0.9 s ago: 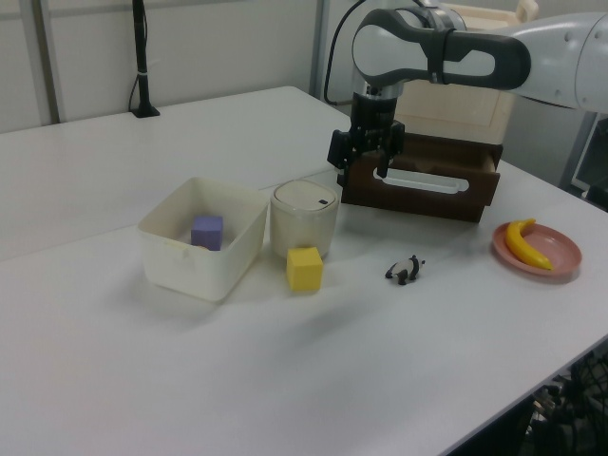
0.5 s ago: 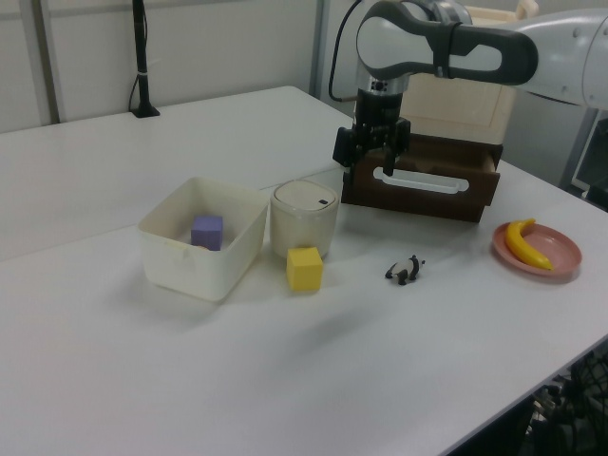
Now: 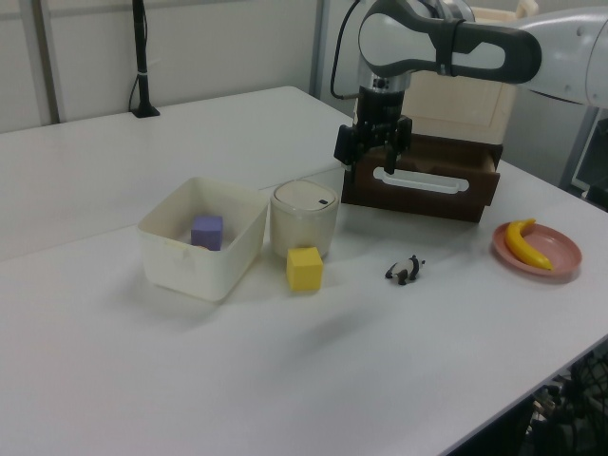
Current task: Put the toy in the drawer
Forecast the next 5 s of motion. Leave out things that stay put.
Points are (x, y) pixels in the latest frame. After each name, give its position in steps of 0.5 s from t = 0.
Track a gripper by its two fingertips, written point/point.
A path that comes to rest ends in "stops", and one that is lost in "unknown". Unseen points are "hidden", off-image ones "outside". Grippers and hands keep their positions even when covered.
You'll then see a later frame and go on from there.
black and white toy panda: (405, 271) (405, 271) (405, 271) (405, 271) (410, 269) (407, 243) (407, 178) (417, 149) hidden hidden hidden
gripper: (388, 173)/(351, 181) (398, 190)/(367, 201) (407, 228)/(391, 247) (406, 246)/(402, 268) (405, 258)/(405, 269) (403, 245)/(403, 255) (394, 166)/(391, 175) (416, 128)/(409, 137) (418, 134)/(405, 151) (406, 160)/(380, 178) (392, 172)/(357, 185)

